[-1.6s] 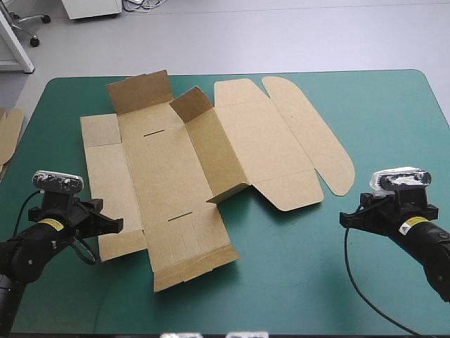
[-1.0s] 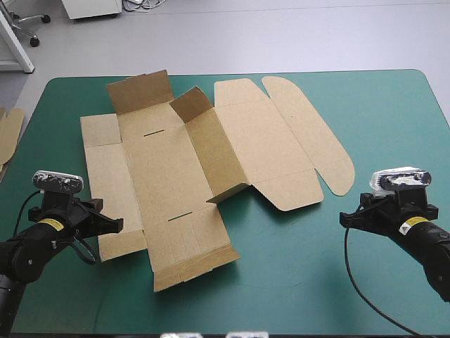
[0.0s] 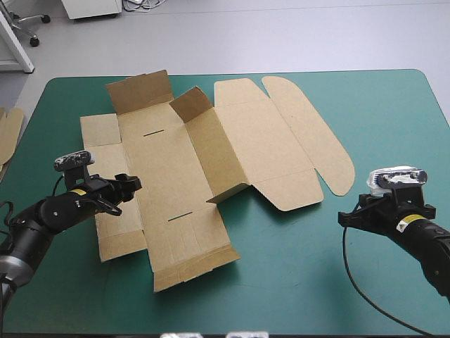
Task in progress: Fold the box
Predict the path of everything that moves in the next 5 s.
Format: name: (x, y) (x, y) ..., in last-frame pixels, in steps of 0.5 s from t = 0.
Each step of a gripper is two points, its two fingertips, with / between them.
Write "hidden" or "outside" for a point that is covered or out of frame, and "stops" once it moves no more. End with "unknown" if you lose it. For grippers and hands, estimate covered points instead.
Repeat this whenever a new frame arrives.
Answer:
brown cardboard box: (207, 168) (207, 168) (207, 168) (207, 168) (207, 168) (207, 168) (210, 167) (213, 162) (219, 142) (239, 175) (226, 201)
left gripper: (121, 177)/(126, 179) (111, 185)/(112, 185) (101, 193)/(98, 191) (100, 197)/(94, 196) (113, 195)/(105, 198) (126, 192)/(116, 200) (130, 193)/(122, 200) (130, 190)/(126, 194) (127, 161)/(124, 164) (143, 170)/(139, 172) (140, 170)/(136, 170)
right gripper: (361, 199)/(366, 197) (361, 201)/(366, 199) (361, 203)/(366, 201) (361, 205)/(366, 203) (361, 205)/(366, 204) (361, 206)/(366, 205) (361, 206)/(366, 205) (361, 206)/(366, 205) (361, 206)/(366, 205) (356, 208)/(361, 206) (354, 208)/(359, 207)

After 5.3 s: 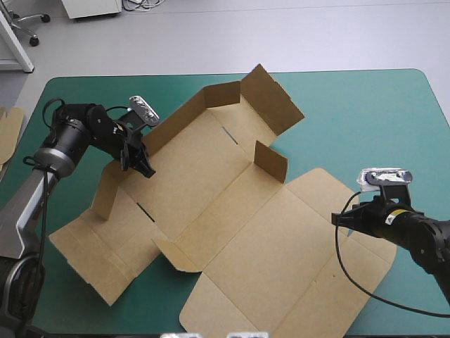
brown cardboard box: (225, 217) (216, 217) (214, 213) (224, 220) (227, 226) (229, 231) (231, 235) stops
left gripper: (152, 175)/(148, 173) (150, 169)/(146, 167) (155, 158)/(151, 155) (172, 161)/(169, 157) (177, 163)/(175, 158) (182, 164)/(181, 159) (186, 165)/(184, 160) (186, 167)/(185, 162) (186, 168)/(185, 163) stops
right gripper: (354, 208)/(359, 207) (354, 208)/(359, 207) (353, 208)/(358, 207) (352, 206)/(357, 205) (353, 194)/(358, 193) (354, 182)/(359, 181) (349, 161)/(353, 160) (333, 127)/(336, 125) (321, 114)/(324, 111) (316, 123)/(318, 120) (317, 139)/(319, 136)

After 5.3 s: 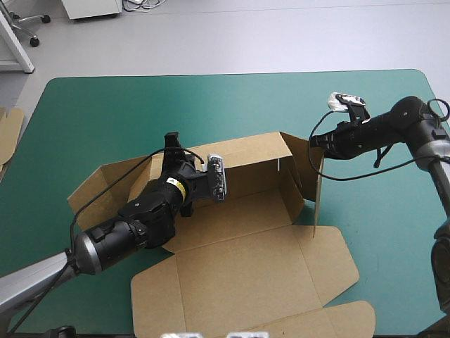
right gripper: (323, 155)/(325, 151) (314, 170)/(315, 167) (304, 178)/(305, 174) (294, 182)/(295, 177) (291, 184)/(292, 180) (285, 186)/(285, 182) (276, 188)/(277, 184) (268, 188)/(268, 184) (264, 184)/(265, 179) (264, 178)/(270, 174) (263, 175)/(279, 168)

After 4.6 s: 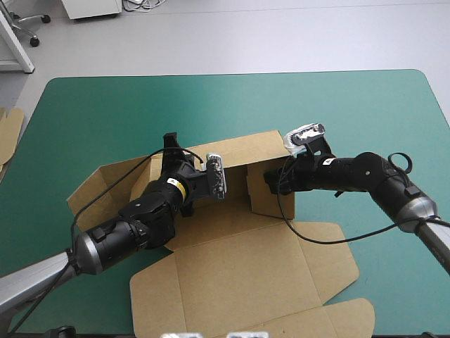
brown cardboard box: (224, 235) (223, 234) (220, 235) (218, 236) (216, 237) (214, 237) (210, 237) (209, 237) (213, 237) (222, 238) (236, 235)
left gripper: (186, 170)/(184, 165) (184, 169)/(183, 164) (182, 168)/(181, 163) (180, 166)/(178, 162) (179, 167)/(176, 159) (184, 179)/(178, 154) (192, 196)/(184, 158) (183, 184)/(160, 143) (150, 164)/(122, 130) (89, 143)/(73, 126) (68, 136)/(54, 126)
right gripper: (264, 177)/(271, 173) (263, 174)/(281, 167) (265, 172)/(279, 166) (266, 170)/(277, 166) (268, 169)/(275, 165) (266, 168)/(273, 165) (263, 167)/(270, 164) (263, 167)/(270, 163) (267, 167)/(274, 164) (276, 168)/(283, 166) (289, 162)/(296, 160)

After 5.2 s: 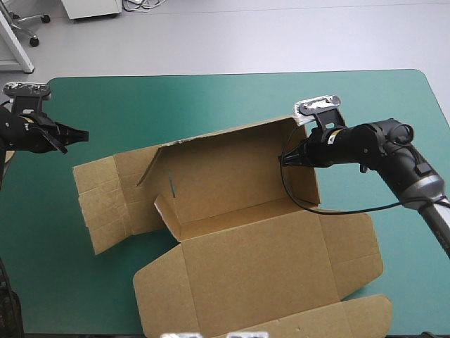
brown cardboard box: (242, 233) (241, 240) (244, 240) (245, 239) (244, 237) (243, 237) (243, 237) (244, 236) (259, 221) (273, 199) (268, 182)
left gripper: (70, 137)/(54, 127) (70, 135)/(54, 125) (70, 135)/(54, 125) (70, 135)/(54, 125) (70, 135)/(55, 125) (69, 134)/(56, 125) (67, 131)/(60, 126) (66, 129)/(63, 126) (66, 129)/(63, 126) (67, 131)/(63, 128) (74, 145)/(71, 142)
right gripper: (295, 159)/(301, 157) (288, 167)/(294, 165) (278, 162)/(283, 160) (274, 158)/(282, 155) (276, 162)/(288, 157) (276, 165)/(292, 159) (274, 167)/(292, 161) (271, 172)/(289, 164) (293, 155)/(305, 151) (318, 134)/(325, 132) (328, 118)/(334, 116)

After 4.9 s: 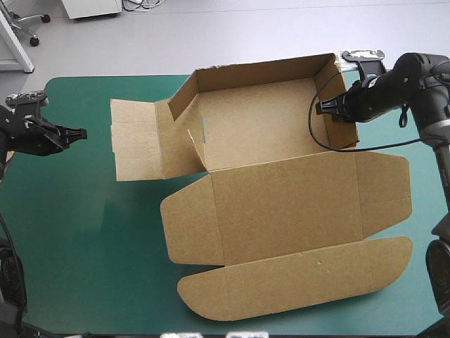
brown cardboard box: (276, 183) (246, 180) (243, 179) (245, 179) (258, 182) (257, 183) (258, 189) (256, 192) (256, 198) (246, 199) (232, 184)
left gripper: (69, 144)/(66, 142) (90, 145)/(87, 142) (117, 137)/(115, 135) (139, 131)/(138, 129) (147, 129)/(146, 126) (154, 125)/(152, 122) (166, 122)/(165, 119) (172, 113)/(170, 110) (177, 119)/(176, 115) (178, 128)/(177, 123) (173, 125)/(170, 121)
right gripper: (333, 119)/(339, 118) (316, 115)/(322, 113) (314, 114)/(320, 113) (313, 116)/(319, 114) (312, 121)/(319, 120) (309, 122)/(316, 121) (304, 124)/(310, 122) (300, 127)/(306, 125) (293, 131)/(299, 129) (282, 132)/(288, 130) (276, 122)/(282, 121)

